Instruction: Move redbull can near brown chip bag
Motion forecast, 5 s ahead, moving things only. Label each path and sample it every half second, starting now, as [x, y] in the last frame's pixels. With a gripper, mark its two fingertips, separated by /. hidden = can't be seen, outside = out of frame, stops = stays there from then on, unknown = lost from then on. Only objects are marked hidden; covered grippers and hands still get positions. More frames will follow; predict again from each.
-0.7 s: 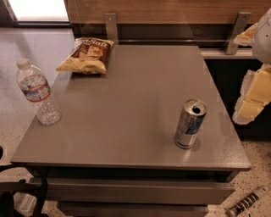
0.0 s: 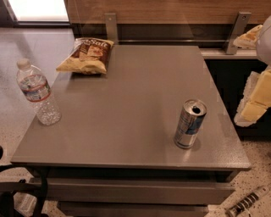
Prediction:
blue and silver Red Bull can: [190, 124] [190, 124] [190, 124] [190, 124] [190, 124] [190, 124] [190, 124] [188, 121] [186, 120] [185, 120] [186, 107]
white robot gripper with yellow fingers: [239, 122]/[235, 43] [250, 136]/[240, 57] [245, 147]/[234, 70] [227, 147]/[219, 74] [215, 148]/[209, 78] [208, 150]/[200, 83] [197, 149]/[189, 84] [180, 130]/[177, 95] [174, 121]/[173, 101] [174, 119]/[173, 103] [175, 106]/[174, 91]

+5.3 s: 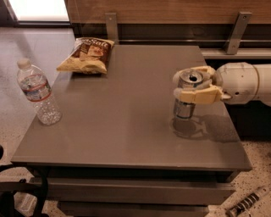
blue and silver Red Bull can: [188, 95] [184, 58] [177, 29] [156, 24] [141, 29] [139, 30] [134, 35] [128, 41] [127, 47] [129, 51] [129, 53]
white robot gripper with yellow fingers: [176, 93]/[175, 78] [172, 52]/[172, 40] [164, 20]/[167, 10] [143, 15]/[147, 6] [128, 21]/[133, 14] [127, 22]/[131, 14] [122, 27]/[126, 20] [117, 34]/[121, 26] [116, 39]/[120, 32] [118, 44]/[122, 36] [119, 45]/[123, 38]

